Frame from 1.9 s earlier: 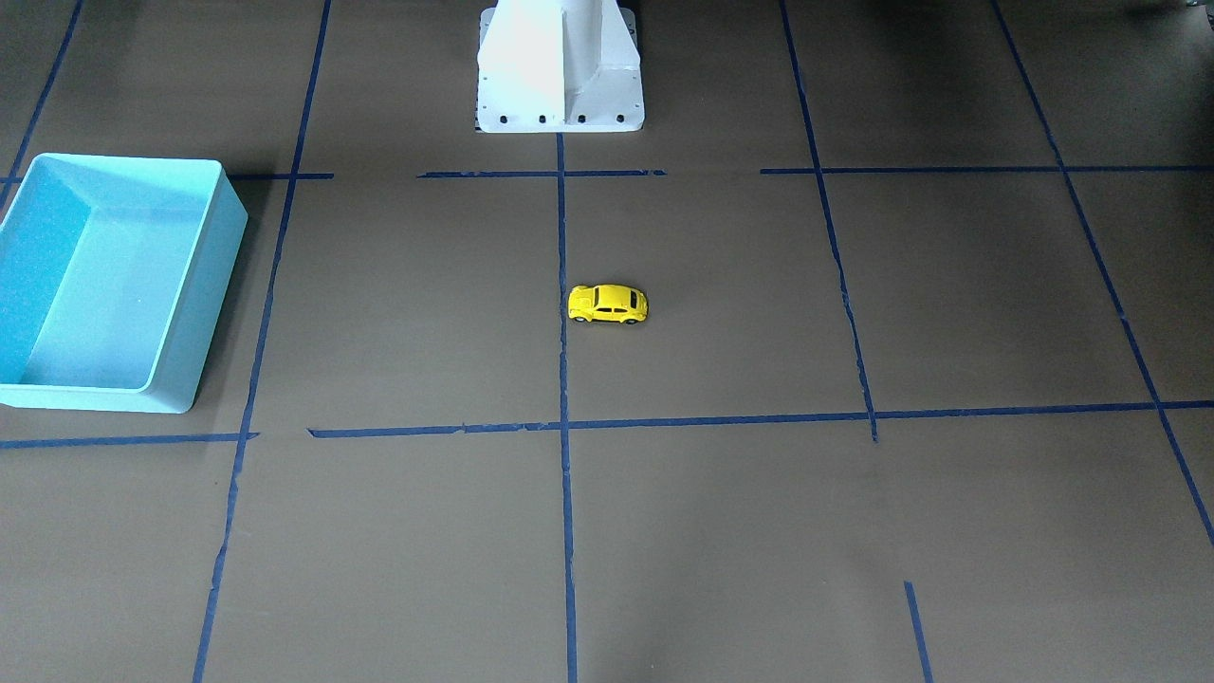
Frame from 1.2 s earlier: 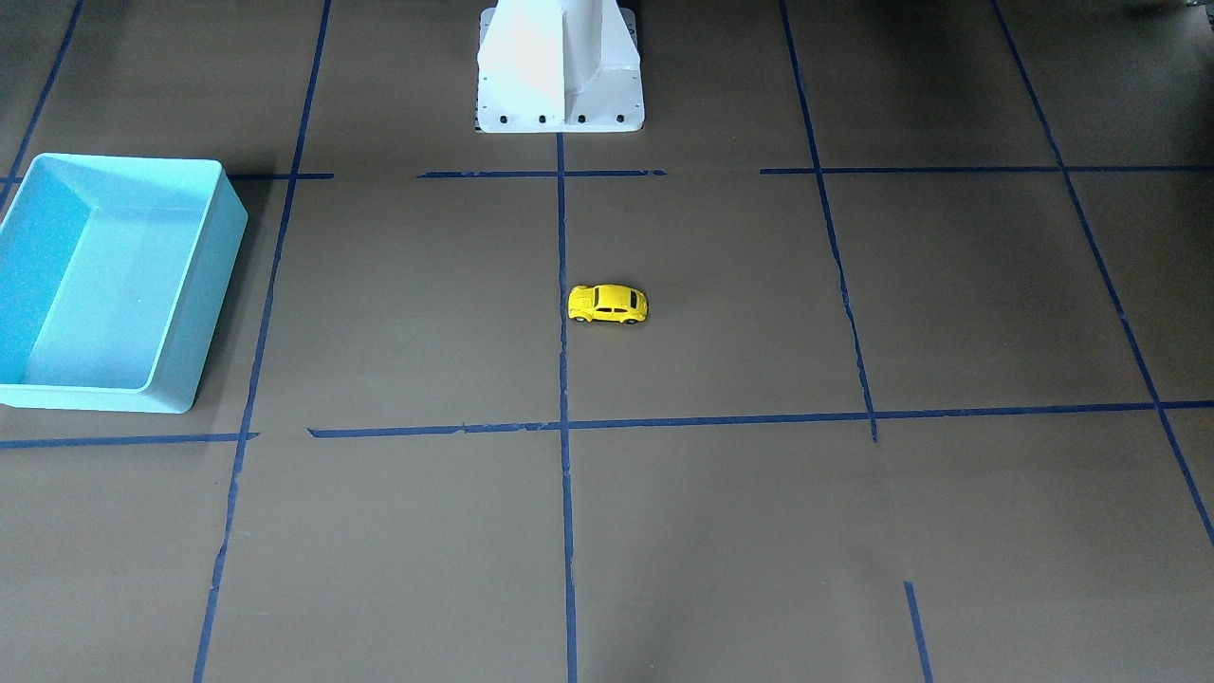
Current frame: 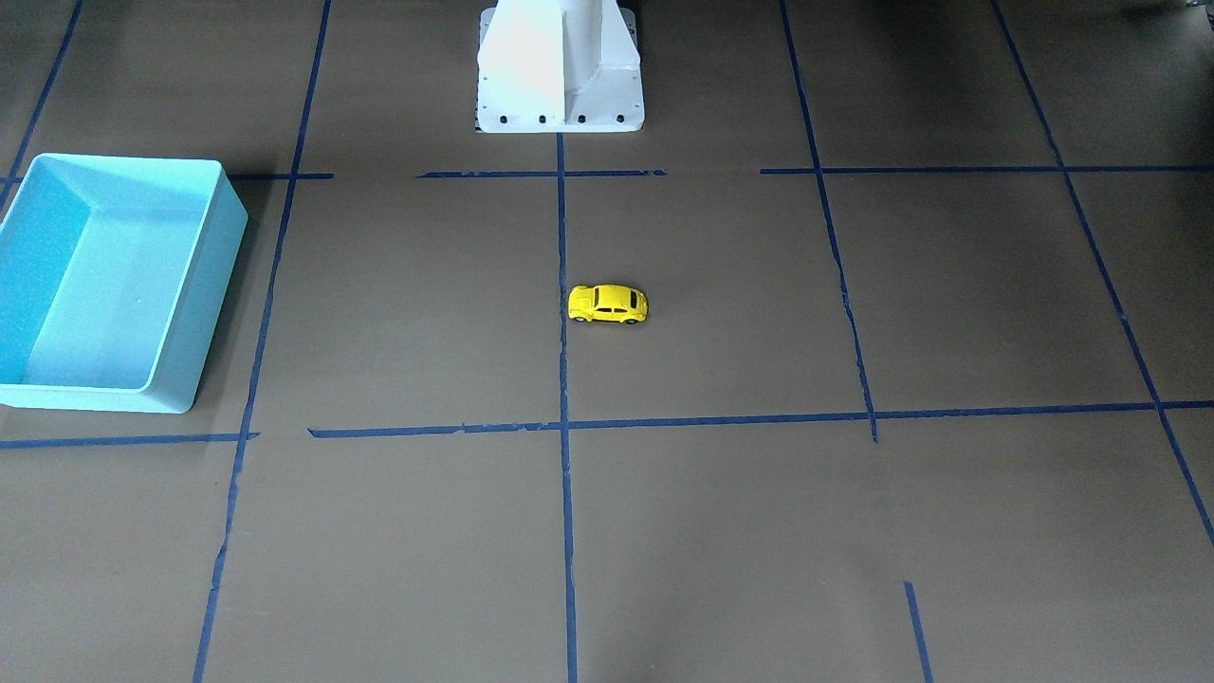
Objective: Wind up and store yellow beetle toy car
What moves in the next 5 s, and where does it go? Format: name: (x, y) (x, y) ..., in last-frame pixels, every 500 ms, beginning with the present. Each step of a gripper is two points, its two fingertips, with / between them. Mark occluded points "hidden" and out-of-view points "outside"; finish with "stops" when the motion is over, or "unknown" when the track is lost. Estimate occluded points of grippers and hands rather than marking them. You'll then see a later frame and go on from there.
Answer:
robot's left gripper: outside outside/(1207, 279) (1071, 296)/(989, 257) (842, 273)/(809, 209) (749, 276)/(744, 214) (673, 311)/(672, 249) (633, 321)/(632, 262) (628, 326)/(628, 268) (626, 334)/(626, 276) (617, 331)/(617, 274) (608, 324)/(610, 270)

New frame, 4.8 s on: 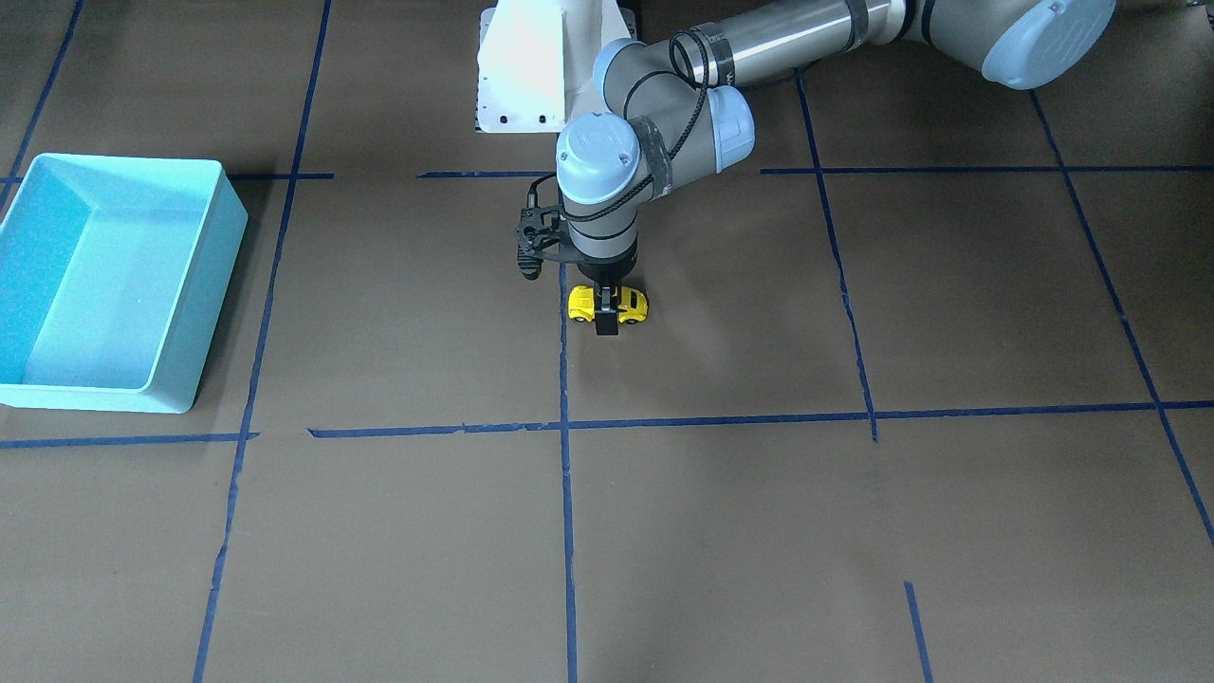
yellow beetle toy car: (607, 304) (609, 301) (610, 299) (608, 299) (603, 301) (598, 303) (598, 304) (622, 308) (652, 314) (680, 319) (678, 323)
robot's left gripper: (610, 327)/(611, 271) (606, 322)/(608, 270) (607, 311)/(609, 284) (624, 311)/(624, 282) (617, 315)/(618, 287) (600, 316)/(603, 289) (596, 317)/(600, 290) (604, 319)/(608, 292) (623, 323)/(626, 297) (686, 333)/(687, 306) (726, 344)/(725, 299)

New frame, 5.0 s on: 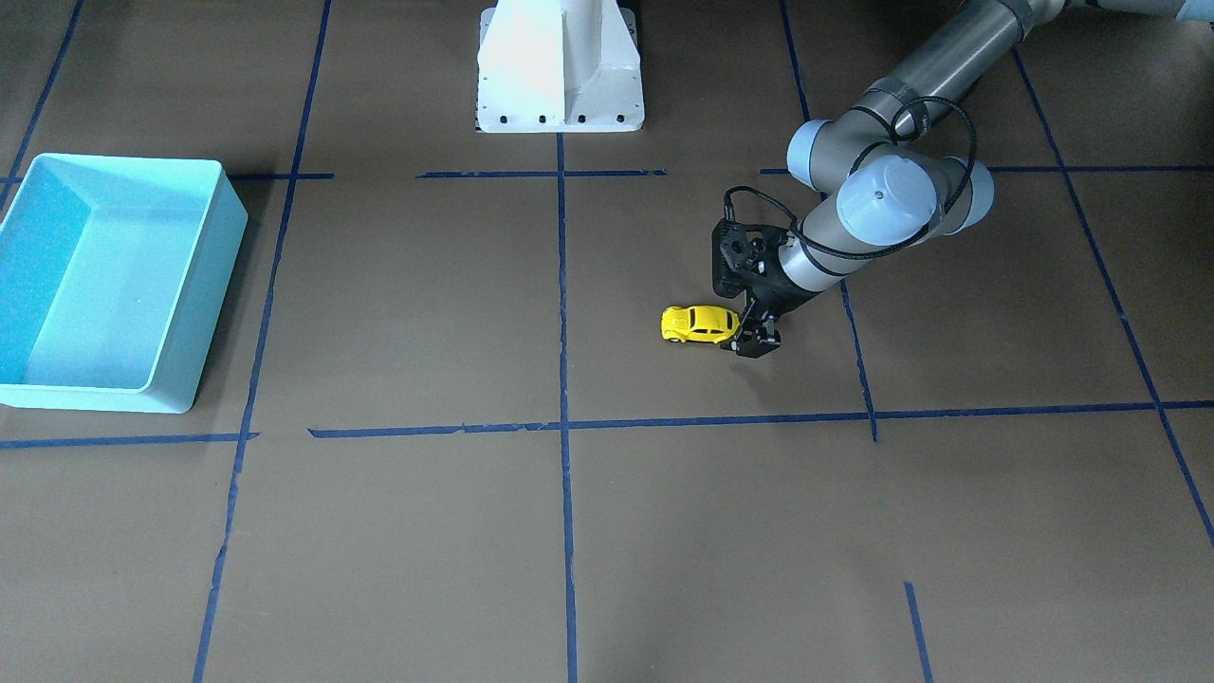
yellow beetle toy car: (700, 324) (476, 312) (312, 303) (291, 302) (275, 302) stops
robot's left gripper: (724, 342)/(724, 302) (732, 351)/(730, 292) (761, 361)/(753, 301) (849, 340)/(822, 278) (996, 331)/(937, 280) (1115, 328)/(1031, 305) (1212, 321)/(1125, 309) outside/(1200, 281) outside outside outside
robot's right gripper: outside outside outside outside outside outside outside outside (169, 245)/(106, 307) (219, 222)/(178, 292) (215, 235)/(192, 303)

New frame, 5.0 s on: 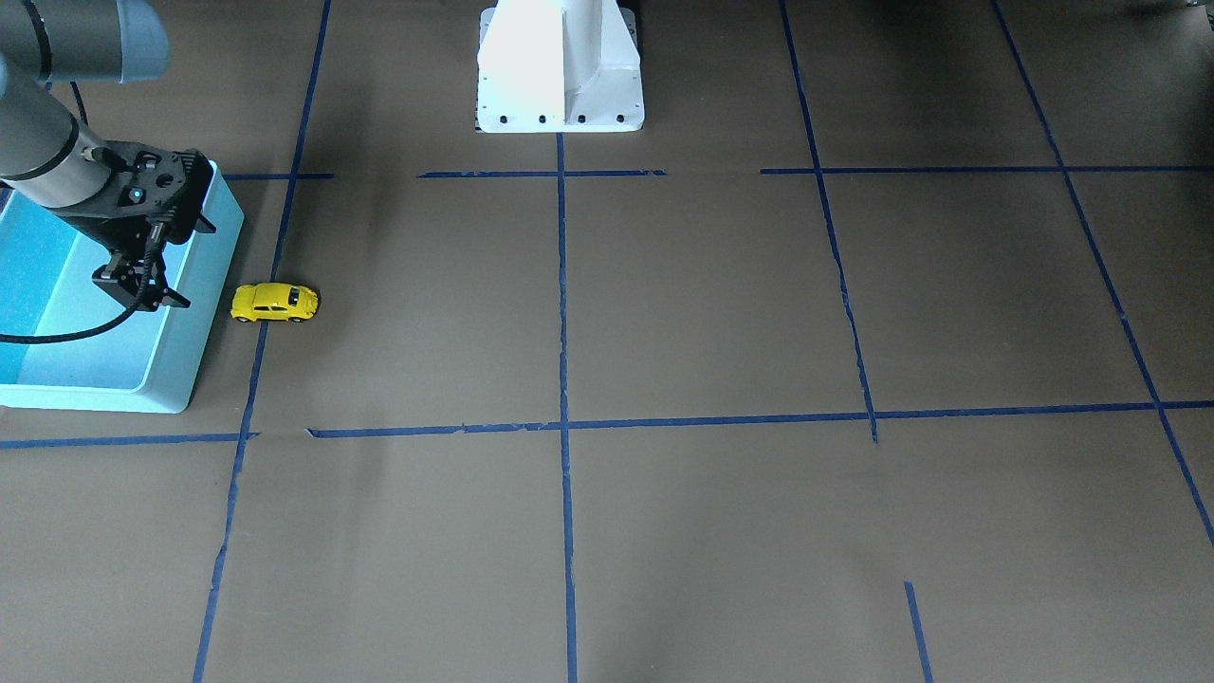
yellow beetle toy car: (275, 302) (275, 302) (275, 302) (275, 302) (275, 302) (274, 305) (264, 315) (225, 303) (165, 290) (106, 277) (82, 273)
robot's right gripper: (211, 235)/(186, 303) (249, 240)/(237, 302) (264, 251)/(255, 310) (273, 267)/(265, 325) (283, 277)/(275, 334) (280, 297)/(275, 330) (277, 310)/(270, 340) (217, 288)/(206, 323) (117, 252)/(106, 286) (80, 248)/(69, 280) (81, 271)/(71, 301)

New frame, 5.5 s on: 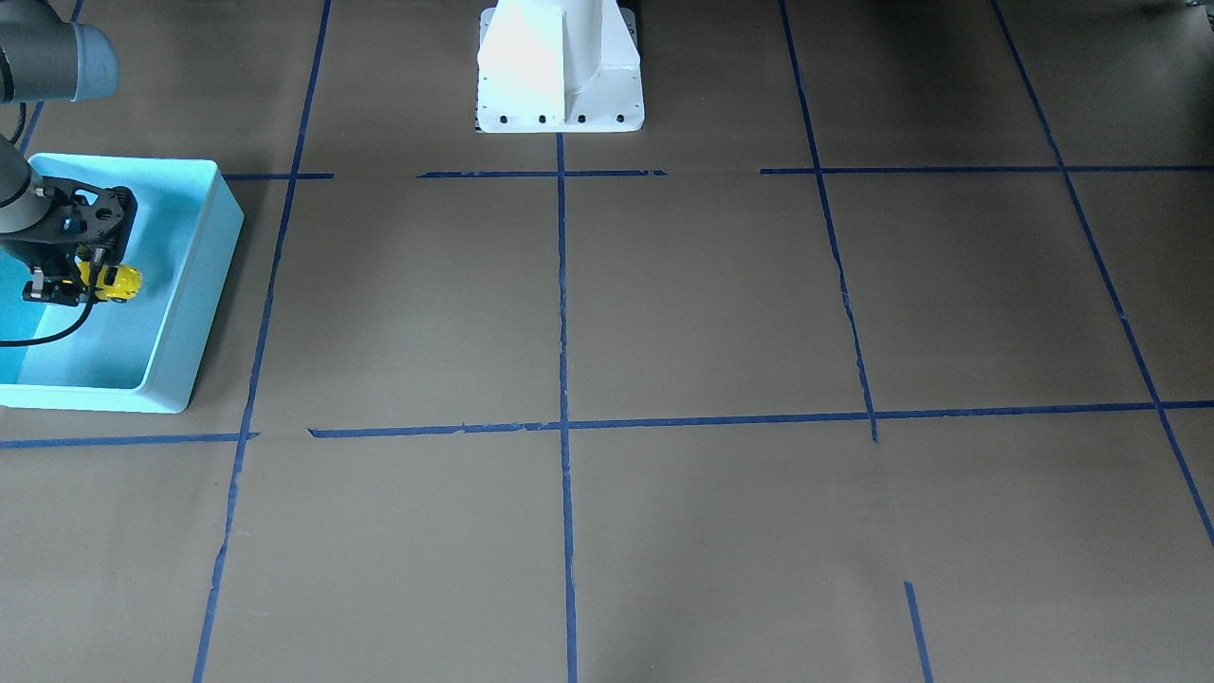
yellow beetle toy car: (102, 281) (119, 283) (123, 289) stops
robot's right gripper: (106, 274)/(97, 304) (124, 274)/(117, 305) (132, 257)/(119, 312) (118, 249)/(90, 310) outside outside outside outside outside stops

